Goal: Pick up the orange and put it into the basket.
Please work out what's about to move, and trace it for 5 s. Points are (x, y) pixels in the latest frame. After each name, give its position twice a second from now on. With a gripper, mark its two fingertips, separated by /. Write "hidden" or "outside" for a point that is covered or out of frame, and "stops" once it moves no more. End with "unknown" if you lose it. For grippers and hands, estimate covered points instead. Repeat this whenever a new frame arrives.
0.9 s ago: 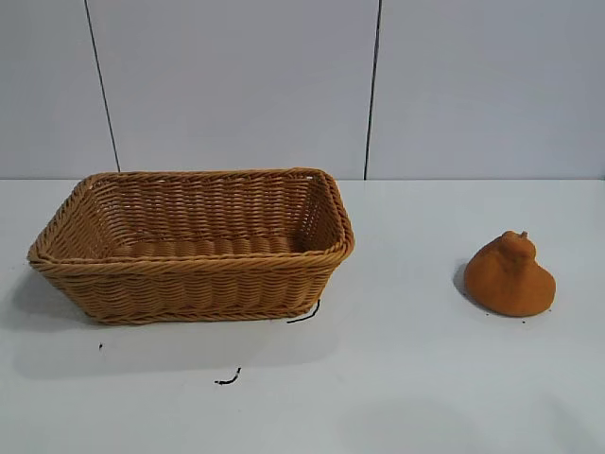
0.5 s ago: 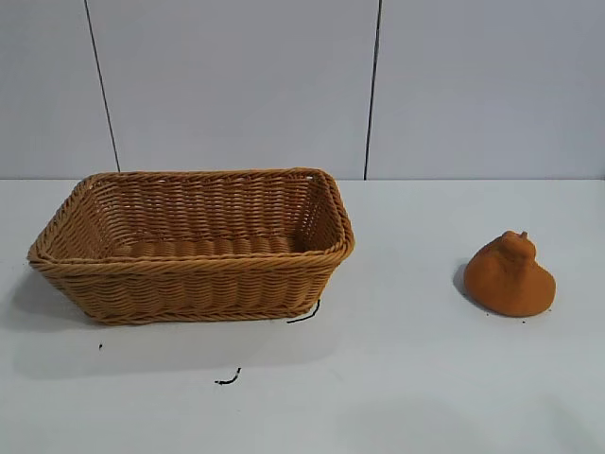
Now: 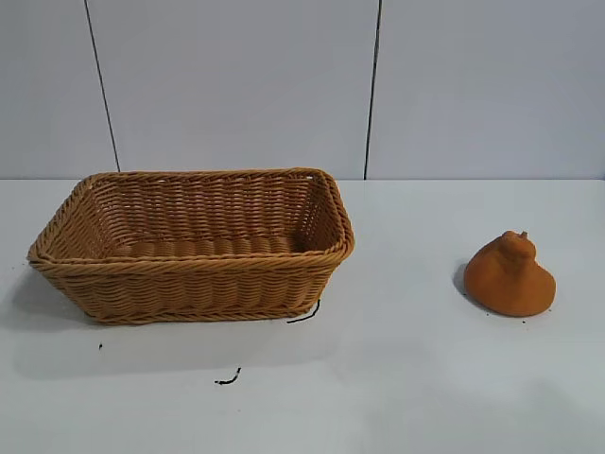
pear-shaped orange fruit: (510, 277) (510, 277) (510, 277) (510, 277) (512, 274) (491, 159) (396, 83) (231, 133) (210, 196) (199, 246) (199, 246)
black robot gripper: outside outside (507, 175)/(603, 177) (460, 265)/(544, 269) (493, 280)/(537, 261) (481, 160)/(519, 139) (388, 83)/(427, 58) (223, 137)/(256, 114) (215, 140)/(270, 124) (237, 141)/(312, 131) (354, 145)/(429, 140)

